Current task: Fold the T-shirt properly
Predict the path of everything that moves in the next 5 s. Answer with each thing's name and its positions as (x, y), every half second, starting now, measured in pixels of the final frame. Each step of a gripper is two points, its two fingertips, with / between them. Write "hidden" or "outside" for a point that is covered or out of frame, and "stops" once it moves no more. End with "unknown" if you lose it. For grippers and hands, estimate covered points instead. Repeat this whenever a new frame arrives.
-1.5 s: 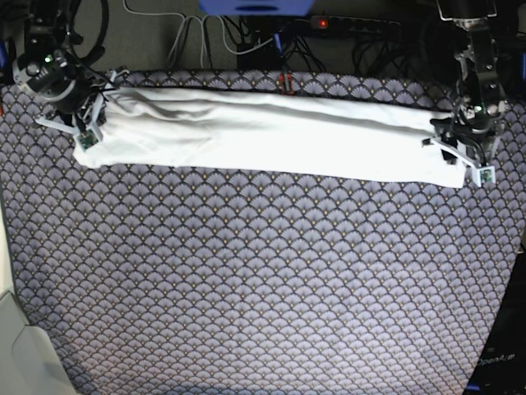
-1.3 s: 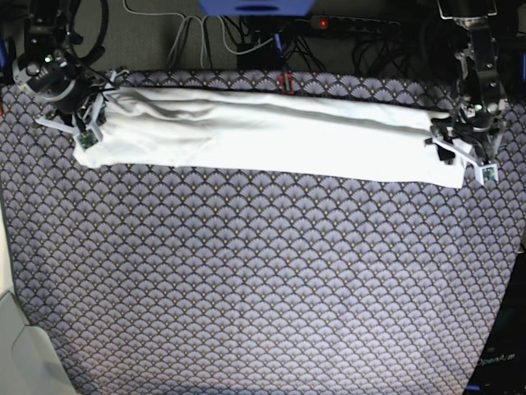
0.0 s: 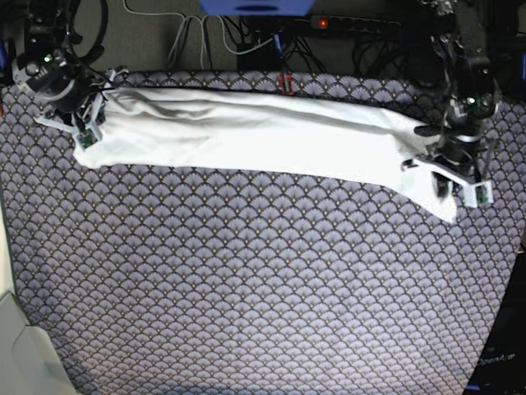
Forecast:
white T-shirt: (265, 139) (246, 137) (226, 135) (217, 134) stops
robot's left gripper: (440, 191)/(436, 191) (296, 173)/(292, 172) (233, 156)/(229, 155) (227, 159)/(207, 154) (244, 180)/(242, 180) (232, 125)/(232, 125) (282, 155)/(281, 155) (335, 140)/(334, 140) (336, 148)/(336, 148) (336, 147)/(336, 147) (334, 141)/(333, 141)
robot's right gripper: (102, 120)/(100, 121) (102, 124)/(100, 125) (102, 124)/(100, 125) (102, 124)/(100, 125) (102, 124)/(100, 125) (102, 124)/(100, 125) (100, 124)/(98, 125) (113, 125)/(79, 145) (95, 126)/(62, 141) (106, 122)/(74, 133) (106, 124)/(88, 130)

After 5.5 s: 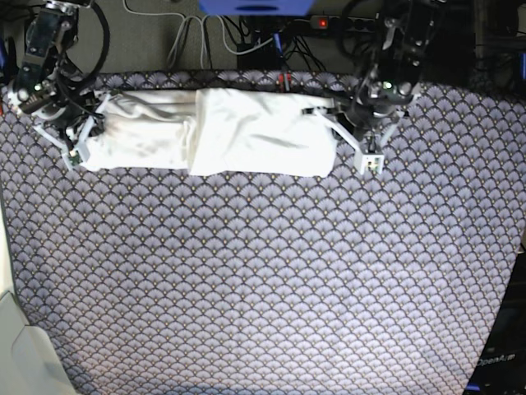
white T-shirt: (213, 133) (210, 138) (229, 139) (248, 141) (259, 140) (268, 139) (273, 138) stops
robot's left gripper: (334, 135)/(334, 135) (351, 123)/(350, 123) (443, 117)/(442, 117) (464, 116)/(464, 116) (462, 119)/(461, 119) (462, 118)/(461, 118) (462, 117)/(461, 117) (460, 109)/(460, 109) (460, 107)/(460, 107) (395, 88)/(394, 88) (337, 99)/(337, 99)
robot's right gripper: (98, 128)/(96, 129) (91, 153)/(88, 154) (146, 152)/(143, 154) (192, 166)/(189, 168) (293, 130)/(291, 133) (318, 134)/(316, 137) (336, 116)/(318, 142) (307, 144)/(300, 154) (318, 118)/(317, 119) (309, 144)/(308, 145) (255, 138)/(254, 140)

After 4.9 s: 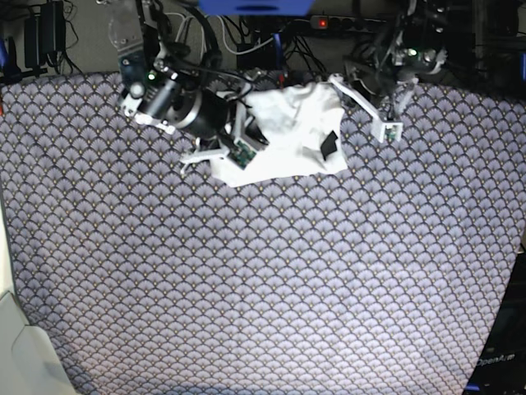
white T-shirt: (275, 136) (275, 136) (249, 151) (232, 161) (232, 162) (229, 165) stops
robot's left gripper: (344, 102)/(344, 102) (328, 111)/(328, 111) (303, 151)/(303, 151) (281, 206)/(280, 206) (345, 165)/(345, 165) (282, 168)/(282, 168) (266, 208)/(265, 208) (329, 229)/(329, 229) (417, 171)/(417, 171) (419, 162)/(419, 162) (418, 161)/(418, 161)
robot's right gripper: (264, 142)/(262, 144) (230, 152)/(229, 154) (205, 192)/(204, 193) (140, 196)/(139, 197) (157, 174)/(156, 175) (167, 159)/(166, 160) (189, 122)/(187, 123) (149, 148)/(148, 149) (212, 156)/(211, 158) (244, 131)/(243, 132) (245, 125)/(244, 126)

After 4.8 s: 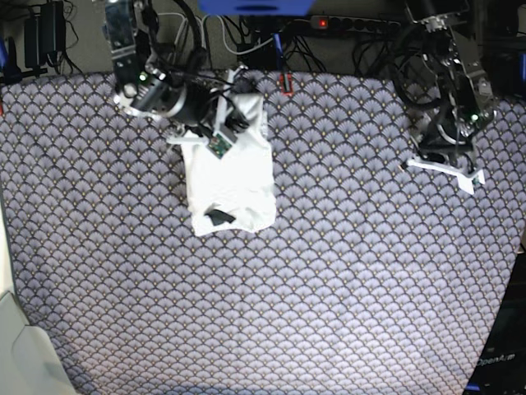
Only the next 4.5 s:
robot's left gripper: (418, 162)/(418, 162) (417, 161)/(417, 161) (417, 153)/(417, 153) (418, 150)/(418, 150) (421, 147)/(421, 147) (430, 129)/(430, 129) (453, 86)/(452, 87) (423, 39)/(423, 39) outside outside
robot's right gripper: (244, 125)/(242, 126) (231, 161)/(230, 162) (241, 170)/(240, 171) (236, 172)/(235, 173) (262, 220)/(261, 221) (264, 203)/(263, 204) (234, 162)/(233, 163) (178, 54)/(177, 56) (159, 27)/(158, 27) outside

